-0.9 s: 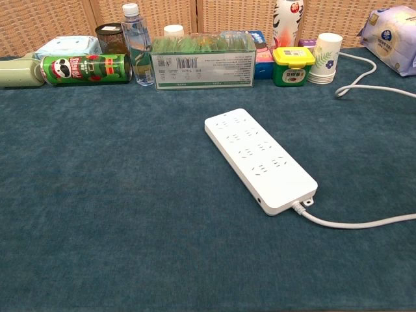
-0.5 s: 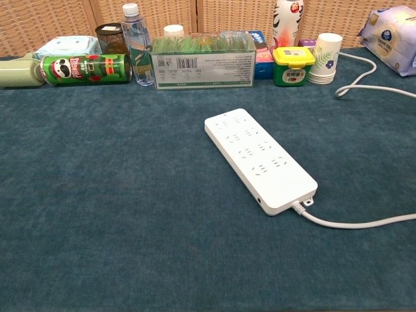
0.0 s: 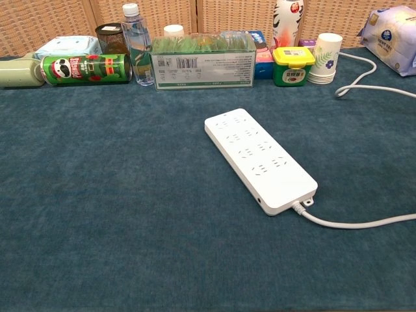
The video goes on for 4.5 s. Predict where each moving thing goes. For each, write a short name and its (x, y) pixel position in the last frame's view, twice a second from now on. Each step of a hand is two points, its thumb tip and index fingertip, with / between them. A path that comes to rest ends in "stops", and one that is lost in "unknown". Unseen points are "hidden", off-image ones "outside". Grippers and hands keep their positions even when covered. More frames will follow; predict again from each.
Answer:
five-fingered robot hand: outside (404, 138)/(359, 89) (343, 181)/(305, 157) (307, 189)/(276, 169) (306, 194)/(278, 178) (306, 192)/(282, 180) (304, 192)/(283, 180) (300, 192)/(281, 181) (300, 118)/(274, 101) (409, 134)/(370, 41)

